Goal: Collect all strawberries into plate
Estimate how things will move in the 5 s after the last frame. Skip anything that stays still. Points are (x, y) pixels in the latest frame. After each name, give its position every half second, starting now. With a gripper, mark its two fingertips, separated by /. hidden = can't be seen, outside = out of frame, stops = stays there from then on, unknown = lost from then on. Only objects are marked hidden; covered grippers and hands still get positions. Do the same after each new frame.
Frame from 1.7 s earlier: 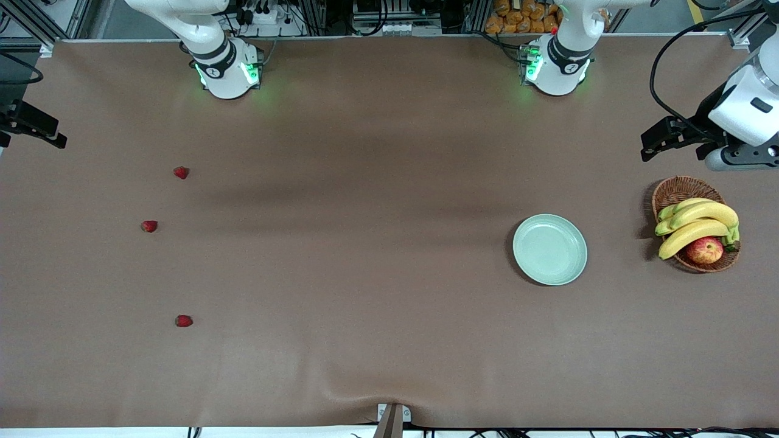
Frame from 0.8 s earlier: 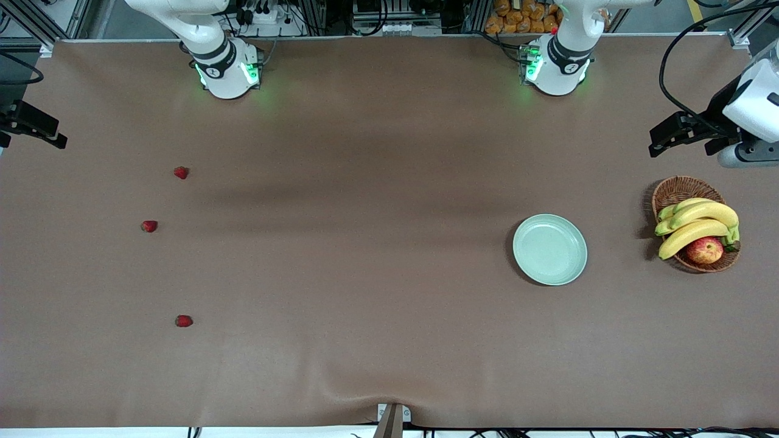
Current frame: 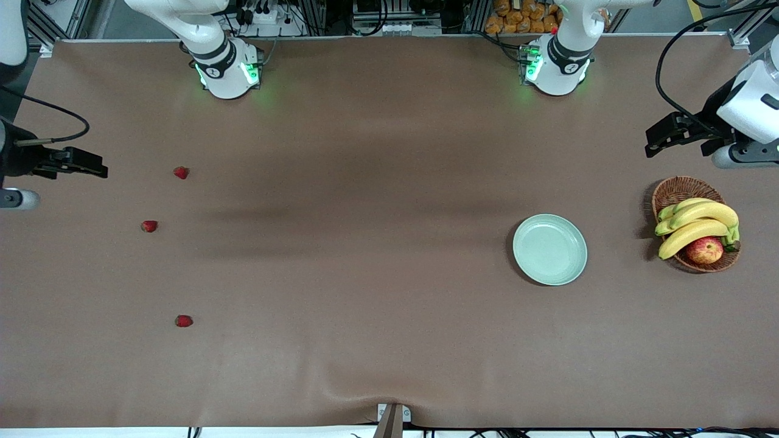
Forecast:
robot's left gripper: (649, 154)/(700, 152) (648, 154)/(699, 152) (647, 154)/(698, 153) (644, 157)/(695, 156) (642, 157)/(693, 156) (641, 161)/(691, 159) (638, 162)/(689, 161) (619, 169)/(668, 169) (600, 177)/(649, 178) (532, 194)/(578, 195) (521, 207)/(566, 208)
robot's right gripper: (59, 174)/(105, 172) (89, 177)/(129, 175) (117, 182)/(149, 176) (148, 180)/(177, 174) (154, 177)/(181, 172) (161, 177)/(187, 172) (164, 174)/(190, 169) (174, 171)/(184, 170) (171, 180)/(180, 178) (200, 221)/(211, 216) (259, 252)/(269, 245)

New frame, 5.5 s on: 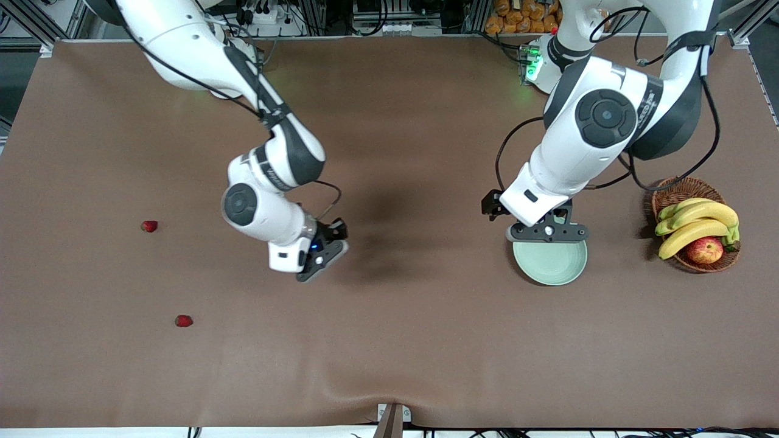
robot's left gripper: (493, 218)/(535, 219) (490, 229)/(532, 229) (491, 230)/(532, 231) (489, 231)/(530, 231) (480, 231)/(520, 230) (442, 236)/(480, 234) (408, 237)/(443, 233) (399, 233)/(428, 218) (408, 240)/(428, 217) (412, 241)/(427, 217) (417, 236)/(423, 225)
robot's right gripper: (335, 252)/(343, 245) (391, 236)/(400, 229) (408, 234)/(420, 225) (391, 246)/(418, 229) (317, 257)/(349, 245) (226, 287)/(260, 275) (169, 305)/(198, 281) (169, 321)/(193, 291) (163, 333)/(183, 301) (167, 339)/(186, 308) (169, 340)/(188, 309)

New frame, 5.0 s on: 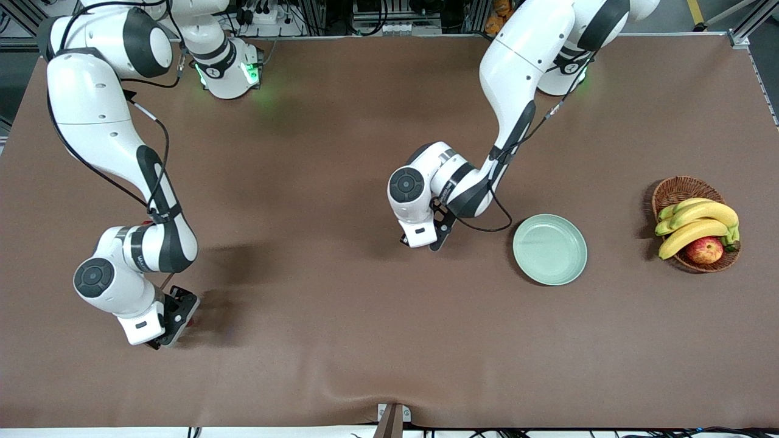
red strawberry: (186, 321) hidden (184, 327) (210, 317) (246, 303) (282, 286) hidden hidden hidden hidden hidden
robot's left gripper: (416, 236)/(423, 224) (430, 246)/(436, 237) (482, 248)/(490, 239) (526, 246)/(535, 238) (542, 242)/(553, 236) (554, 245)/(565, 240) (560, 244)/(571, 239) (557, 241)/(567, 236) (553, 245)/(564, 240) (544, 248)/(564, 241) (542, 256)/(573, 244)
robot's right gripper: (169, 340)/(188, 309) (175, 335)/(185, 318) (177, 334)/(184, 323) (190, 330)/(198, 319) (232, 318)/(240, 307) (291, 286)/(295, 274) (339, 260)/(341, 248) (382, 229)/(382, 217) (396, 212)/(395, 200) (405, 202)/(404, 190) (408, 207)/(408, 196)

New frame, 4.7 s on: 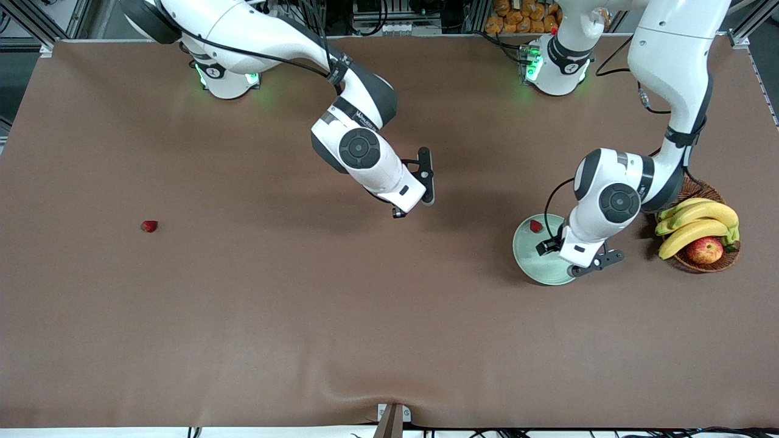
robot's left gripper: (545, 252)/(570, 242) (534, 254)/(567, 243) (513, 250)/(546, 239) (502, 247)/(535, 237) (487, 245)/(520, 235) (422, 241)/(452, 227) (399, 240)/(421, 217) (402, 240)/(415, 215) (401, 241)/(412, 217) (397, 241)/(407, 221) (399, 240)/(404, 230)
robot's right gripper: (406, 203)/(405, 192) (409, 211)/(410, 200) (406, 229)/(407, 218) (400, 243)/(402, 227) (379, 267)/(387, 238) (299, 308)/(318, 279) (209, 329)/(238, 303) (133, 320)/(168, 301) (121, 280)/(157, 274) (120, 246)/(152, 248) (128, 226)/(155, 233)

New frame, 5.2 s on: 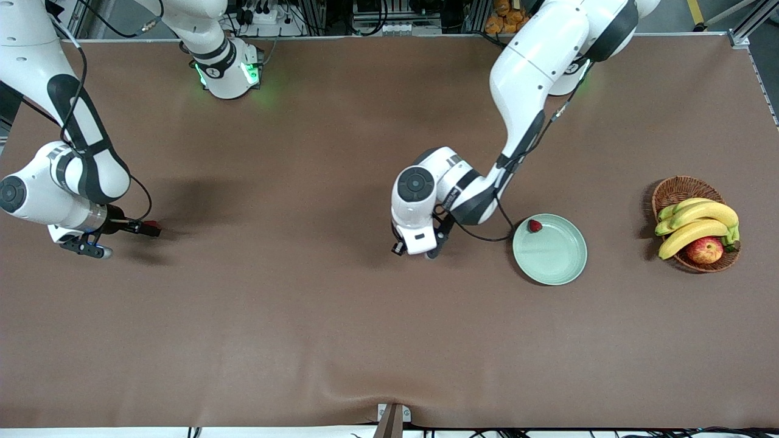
red strawberry: (150, 226) hidden hidden hidden hidden hidden hidden hidden hidden (407, 246) (419, 256)
robot's left gripper: (404, 247)/(409, 237) (455, 258)/(461, 248) (503, 256)/(511, 247) (517, 254)/(526, 246) (541, 259)/(551, 252) (545, 259)/(554, 252) (548, 256)/(558, 251) (553, 263)/(575, 251) (553, 267)/(585, 251) (527, 264)/(561, 250) (487, 253)/(519, 239)
robot's right gripper: (130, 225)/(157, 232) (135, 222)/(160, 229) (144, 224)/(155, 228) (149, 229)/(157, 231) (179, 250)/(189, 250) (239, 252)/(250, 249) (307, 231)/(317, 225) (373, 210)/(381, 202) (396, 233)/(402, 223) (394, 242)/(406, 223) (349, 251)/(371, 223)

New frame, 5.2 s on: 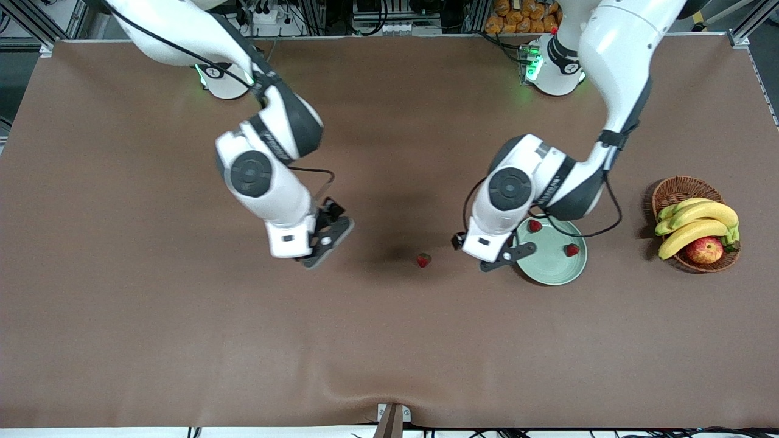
robot's left gripper: (465, 246)/(497, 233) (419, 254)/(451, 242) (405, 254)/(436, 247) (406, 259)/(436, 255) (407, 259)/(435, 255) (408, 261)/(435, 257) (412, 263)/(434, 260) (419, 264)/(430, 262) (427, 273)/(438, 271) (457, 286)/(468, 283) (511, 274)/(524, 271)
robot's right gripper: (311, 252)/(337, 224) (164, 228)/(205, 207) (64, 181)/(112, 171) (53, 154)/(101, 153) (39, 142)/(86, 142) (25, 135)/(71, 137) (26, 135)/(73, 137) (38, 137)/(84, 137) stops

